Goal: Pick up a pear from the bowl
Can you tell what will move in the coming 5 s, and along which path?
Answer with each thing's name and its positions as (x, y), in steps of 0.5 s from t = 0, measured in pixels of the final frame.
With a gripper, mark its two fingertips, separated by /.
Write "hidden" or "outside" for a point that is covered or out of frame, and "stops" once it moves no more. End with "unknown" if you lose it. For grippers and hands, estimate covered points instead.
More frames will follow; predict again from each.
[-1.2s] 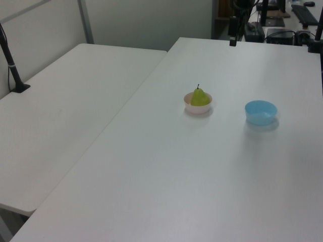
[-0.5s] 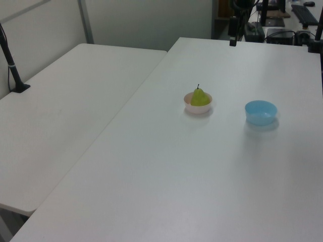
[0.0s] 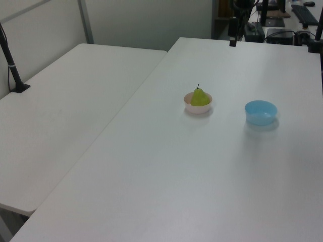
green pear: (200, 99) (200, 99) (200, 99) (200, 99) (200, 99) (200, 99) (200, 99) (199, 97) (199, 86) (204, 68) (209, 59)
gripper: (240, 36)/(233, 46) (235, 39)/(227, 50) (221, 48)/(213, 59) (211, 68)/(204, 78) (206, 84)/(200, 96) (203, 91)/(198, 102) (203, 95)/(199, 105) (202, 95)/(198, 103) (200, 84)/(196, 92) (207, 63)/(203, 70) (214, 53)/(210, 60)

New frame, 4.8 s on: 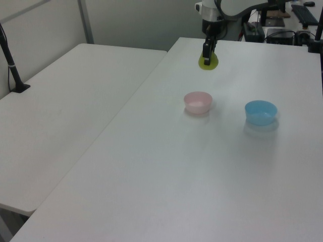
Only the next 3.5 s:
green pear: (208, 60) (211, 57) (207, 69) (206, 75) stops
gripper: (211, 57)/(207, 64) (214, 52)/(211, 59) (211, 66)/(207, 73) (209, 72)/(205, 79) (210, 60)/(205, 70) (215, 50)/(209, 60) (231, 42)/(223, 53) (240, 36)/(232, 47)

